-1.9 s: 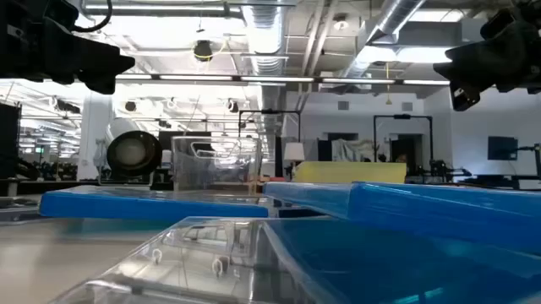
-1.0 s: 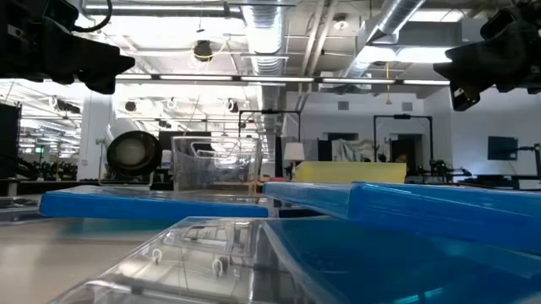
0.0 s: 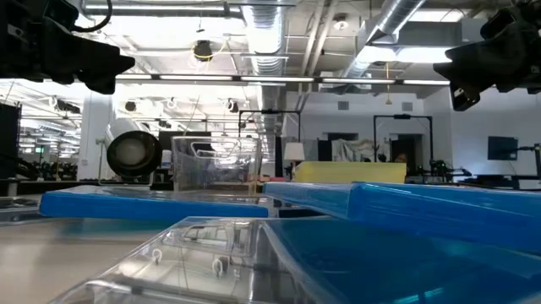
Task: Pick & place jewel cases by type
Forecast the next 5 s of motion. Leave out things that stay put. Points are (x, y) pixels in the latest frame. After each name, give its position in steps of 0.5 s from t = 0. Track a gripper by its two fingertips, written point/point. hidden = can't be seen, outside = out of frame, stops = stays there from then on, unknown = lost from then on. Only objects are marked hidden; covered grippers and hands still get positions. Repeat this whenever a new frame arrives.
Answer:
robot's left gripper: (132, 63)/(118, 54) (136, 69)/(127, 48) (144, 80)/(143, 59) (142, 89)/(144, 71) (136, 17)/outside outside outside outside (103, 105)/(110, 84) (133, 129)/(135, 114) (107, 146)/(99, 135)
robot's right gripper: (444, 59)/(434, 69) (444, 59)/(434, 69) (444, 40)/(434, 54) (438, 11)/(429, 26) outside outside outside outside outside outside outside/(197, 17)

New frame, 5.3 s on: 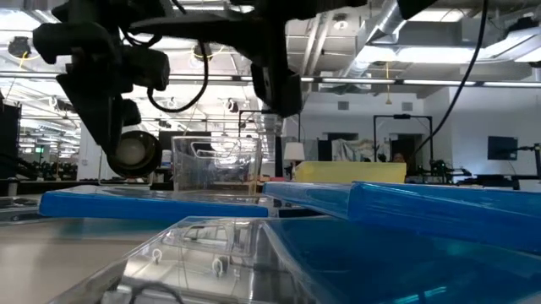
blue plastic disc case: (155, 203) (155, 203) (155, 203) (160, 203) (164, 203) (165, 203) (170, 204) (174, 205) stops
blue plastic disc case: (414, 210) (414, 210) (414, 210) (414, 210) (414, 210) (414, 210) (414, 210) (418, 214) (425, 218) (427, 215) (427, 214)
robot's left gripper: (111, 153)/(102, 143) (108, 173)/(103, 160) (118, 177)/(117, 163) (131, 191)/(131, 177) (121, 196)/(122, 181) (124, 202)/(126, 186) (124, 193)/(125, 174) (127, 193)/(129, 175) (119, 195)/(120, 177) stops
robot's right gripper: outside/(135, 23) (148, 18)/(167, 57) (210, 99)/(222, 125) (225, 123)/(235, 142) (253, 162)/(261, 171) (249, 161)/(255, 173) (248, 166)/(254, 178) (246, 157)/(251, 174) (208, 210)/(221, 224) (196, 198)/(211, 215) (210, 199)/(225, 213)

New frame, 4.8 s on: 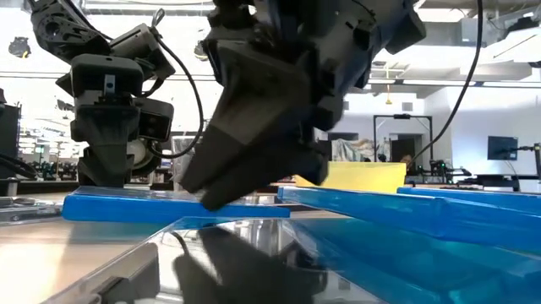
blue plastic disc case: (174, 205) (181, 203) (184, 201) (184, 201) (189, 178) (197, 177) (205, 176) (214, 181) (222, 185) (226, 183) (229, 180)
blue plastic disc case: (427, 215) (427, 214) (429, 214) (433, 215) (433, 215) (433, 215) (433, 215) (440, 213) (447, 212) (451, 215) (454, 217)
blue plastic disc case: (478, 199) (478, 199) (480, 200) (484, 200) (484, 200) (484, 200) (484, 200) (486, 196) (489, 193) (494, 196) (498, 198)
robot's left gripper: (119, 194)/(120, 175) (114, 196)/(114, 176) (112, 196)/(113, 177) (112, 195)/(112, 176) (115, 195)/(116, 176) (118, 194)/(119, 175) (135, 186)/(138, 165) (147, 172)/(150, 148) (154, 166)/(158, 142) (159, 156)/(161, 129) (169, 147)/(170, 120)
robot's right gripper: (200, 189)/(214, 205) (207, 198)/(222, 212) (228, 204)/(242, 215) (236, 206)/(249, 215) (265, 170)/(274, 176) (271, 176)/(278, 182) (278, 178)/(284, 185) (298, 198)/(304, 202) (297, 198)/(303, 202) (311, 205)/(316, 207) (317, 208)/(321, 209)

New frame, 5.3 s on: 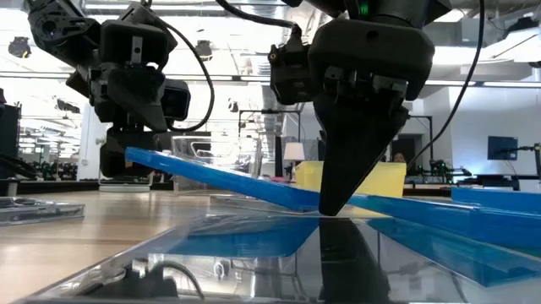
blue plastic disc case: (232, 179) (226, 175) (213, 180) (206, 189) (204, 197) (203, 200) (202, 200) (205, 189) (211, 171) (216, 160) (218, 158)
robot's left gripper: (163, 154)/(166, 127) (156, 142)/(157, 111) (155, 168)/(159, 144) (141, 185)/(147, 165) (135, 190)/(141, 170) (135, 205)/(144, 192) (155, 212)/(169, 193) (169, 207)/(181, 183) (174, 175)/(181, 152) (191, 127)/(193, 113) (192, 125)/(193, 117)
robot's right gripper: (311, 205)/(314, 206) (312, 206)/(315, 206) (302, 202)/(306, 202) (295, 197)/(300, 197) (300, 199)/(304, 200) (310, 204)/(313, 205) (298, 200)/(302, 202) (298, 201)/(302, 202) (312, 207)/(315, 206) stops

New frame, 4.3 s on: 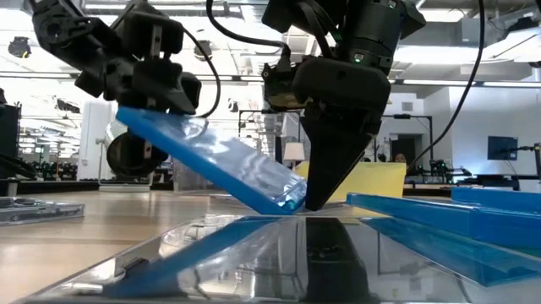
blue plastic disc case: (215, 160) (217, 159) (219, 157) (230, 134) (248, 80) (238, 77) (220, 81) (216, 103) (218, 125) (214, 138) (211, 145)
robot's left gripper: (189, 134)/(192, 114) (192, 124)/(193, 118) (194, 122)/(195, 117) (201, 111)/(202, 105) (214, 61)/(215, 55) (201, 65)/(202, 61) (192, 67)/(193, 65) (196, 87)/(198, 86) (212, 103)/(214, 103) (206, 120)/(208, 121) (203, 123)/(206, 125)
robot's right gripper: (313, 207)/(315, 206) (312, 206)/(314, 206) (323, 201)/(325, 201) (338, 136)/(340, 138) (355, 98)/(359, 101) (354, 84)/(358, 86) (348, 83)/(353, 86) (340, 79)/(345, 83) stops

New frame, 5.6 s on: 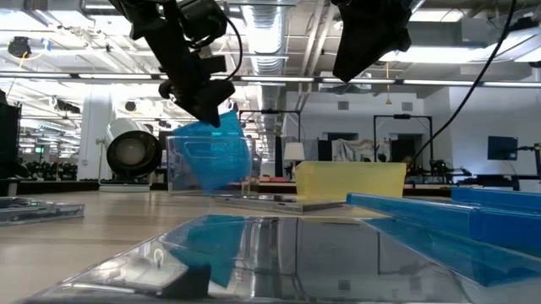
blue plastic disc case: (212, 152) (211, 177) (207, 191) stops
robot's left gripper: (209, 122)/(218, 124) (217, 126)/(225, 127) (221, 126)/(229, 125) (245, 43)/(248, 28) (198, 46)/(195, 23) (143, 93)/(138, 70) (188, 121)/(194, 107) (187, 141)/(192, 128) (177, 158)/(182, 149) (178, 157)/(183, 148) (166, 166)/(172, 159)
robot's right gripper: (337, 76)/(343, 81) (337, 76)/(343, 80) (337, 76)/(343, 80) (344, 72)/(349, 77) (337, 89)/(346, 102) (329, 81)/(338, 98) (321, 130)/(333, 140) (313, 150)/(323, 157) (342, 174)/(353, 177) (353, 195)/(365, 197) (350, 203)/(362, 204)

